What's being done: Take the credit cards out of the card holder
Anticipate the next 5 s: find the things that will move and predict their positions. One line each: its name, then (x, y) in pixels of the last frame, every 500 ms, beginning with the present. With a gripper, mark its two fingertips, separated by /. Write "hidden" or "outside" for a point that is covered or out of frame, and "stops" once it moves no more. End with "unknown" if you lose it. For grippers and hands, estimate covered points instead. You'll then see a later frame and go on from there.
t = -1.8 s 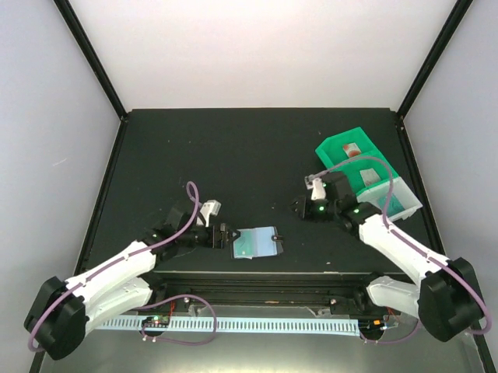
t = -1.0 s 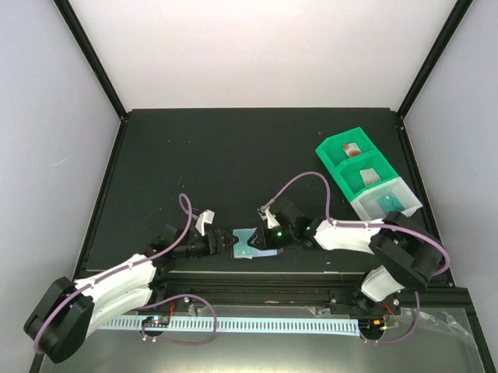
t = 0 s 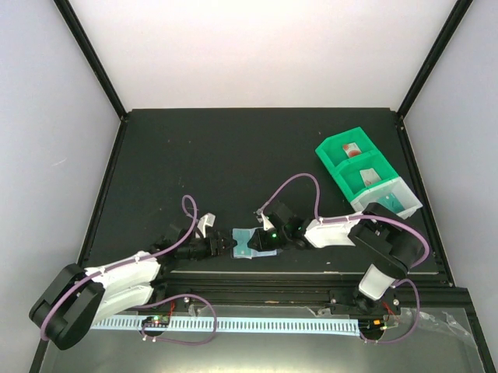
teal credit card: (243, 243) (243, 243) (243, 242) (243, 242) (243, 241) (245, 240) (250, 238) (255, 238) (259, 238) stops
robot's left gripper: (226, 247)/(236, 243) (230, 245)/(238, 242) (233, 245)/(240, 241) (233, 241)/(240, 238) (236, 242)/(243, 239) (239, 244)/(246, 240) (243, 241)/(250, 238) (252, 244)/(258, 241) (257, 242)/(264, 240) (252, 239)/(259, 237) (239, 231)/(247, 230)
robot's right gripper: (248, 245)/(250, 245) (248, 245)/(250, 245) (247, 245)/(250, 245) (247, 245)/(249, 245) (246, 245)/(249, 245) (244, 244)/(248, 244) (252, 241)/(257, 241) (263, 235)/(268, 235) (276, 232)/(283, 232) (274, 230)/(284, 229) (270, 229)/(279, 228)

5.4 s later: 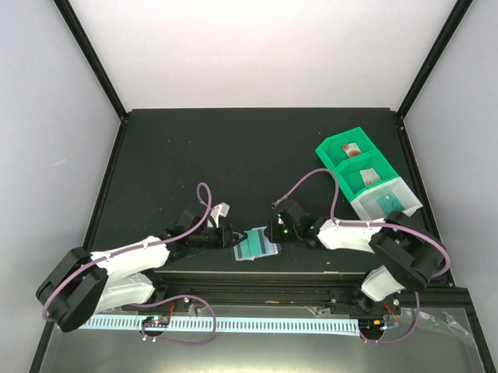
teal credit card: (256, 242) (255, 245) (253, 246) (254, 246) (255, 246) (255, 246) (254, 246) (246, 244) (241, 235) (239, 217) (247, 208)
robot's left gripper: (238, 238)/(246, 236) (238, 245)/(245, 244) (243, 248)/(249, 246) (245, 248)/(248, 247) (248, 246)/(248, 245) (248, 246)/(248, 246) (247, 246)/(247, 246) (240, 244)/(240, 244) (233, 239)/(233, 239) (231, 218)/(231, 218) (237, 212)/(238, 213)
robot's right gripper: (264, 233)/(269, 233) (265, 235)/(271, 235) (265, 243)/(270, 243) (267, 244)/(271, 244) (269, 244)/(273, 244) (262, 239)/(266, 239) (261, 243)/(263, 243) (261, 242)/(263, 242) (263, 241)/(265, 241) (263, 212)/(268, 212) (268, 200)/(275, 204)

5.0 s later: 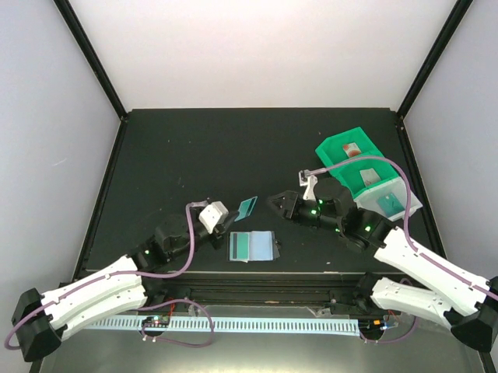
teal credit card: (247, 208) (251, 207) (251, 209) (251, 203) (261, 197) (288, 191) (326, 184) hidden hidden (379, 200) (379, 202)
robot's left gripper: (237, 212)/(238, 213) (242, 210)/(243, 211) (246, 211)/(246, 212) (246, 207)/(246, 207) (241, 195)/(251, 210) (222, 186)/(247, 206) (232, 186)/(252, 197) (225, 195)/(245, 204) stops
robot's right gripper: (268, 200)/(275, 204) (264, 199)/(271, 206) (256, 198)/(262, 205) (256, 199)/(262, 206) (262, 199)/(262, 199) (294, 189)/(294, 189) (330, 184)/(330, 184) (368, 196)/(368, 196) (389, 207)/(389, 207) (388, 201)/(388, 201) (390, 200)/(392, 202)

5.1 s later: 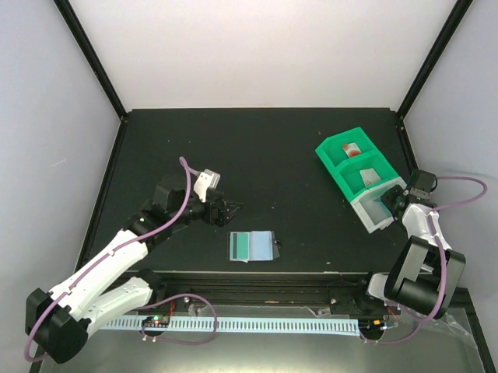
robot's left gripper: (222, 195)/(242, 206) (222, 196)/(241, 207) (228, 202)/(245, 213) (231, 209)/(245, 215) (229, 228)/(242, 229) (229, 237)/(238, 238) (230, 235)/(236, 236) (229, 242)/(233, 242) (232, 246)/(233, 245) stops
robot's right gripper: (390, 200)/(392, 202) (395, 202)/(399, 206) (401, 198)/(407, 205) (374, 185)/(381, 191) (322, 203)/(328, 206) (278, 223)/(283, 225) (246, 239)/(251, 239) (243, 245)/(248, 245) (246, 244)/(250, 244) stops

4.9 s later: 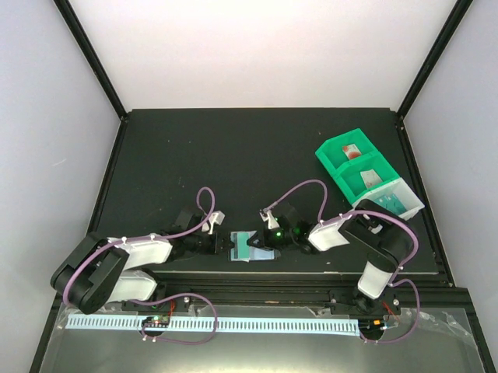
teal VIP credit card: (242, 246) (247, 242) (246, 243) (248, 242) (258, 233) (263, 221) (254, 221) (245, 221) (242, 221) (241, 218) (235, 213)
robot's left gripper: (233, 245)/(233, 245) (231, 245)/(232, 245) (231, 245)/(232, 245) (231, 245)/(232, 245) (229, 244)/(233, 243) (226, 217)/(238, 215) (224, 213)/(231, 204) (230, 219)/(234, 208) (233, 221)/(234, 217) (232, 220)/(232, 219) (228, 216)/(228, 216)
robot's right gripper: (248, 243)/(248, 243) (254, 240)/(254, 240) (251, 240)/(253, 240) (254, 238)/(254, 238) (265, 231)/(265, 231) (270, 214)/(270, 214) (263, 216)/(263, 216) (251, 219)/(251, 219) (243, 225)/(243, 225) (243, 231)/(246, 223) (248, 213)/(256, 203)

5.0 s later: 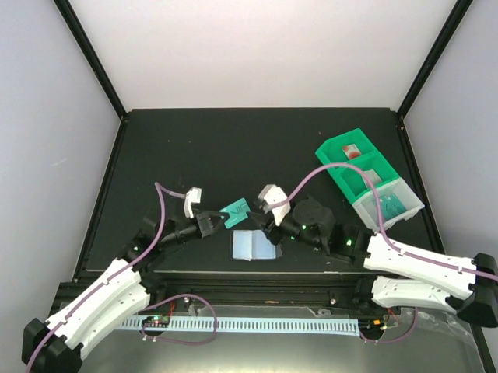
teal VIP credit card: (235, 213) (242, 225) (241, 226) (254, 216) (273, 206) (325, 195) (366, 191) (384, 196) (384, 199) (382, 201) (383, 203)
robot's left gripper: (228, 216)/(228, 216) (233, 226)/(233, 226) (232, 227)/(232, 227) (229, 222)/(234, 227) (222, 218)/(234, 224) (224, 218)/(239, 227) (222, 219)/(238, 230) (221, 219)/(237, 230) (219, 217)/(235, 228) stops
robot's right gripper: (248, 213)/(255, 204) (251, 216)/(257, 210) (252, 220)/(253, 219) (253, 220)/(253, 220) (280, 201)/(280, 201) (327, 187)/(327, 187) (380, 186)/(380, 186) (394, 197)/(394, 197) (393, 201)/(393, 201) (388, 197)/(388, 197) (392, 196)/(395, 200)

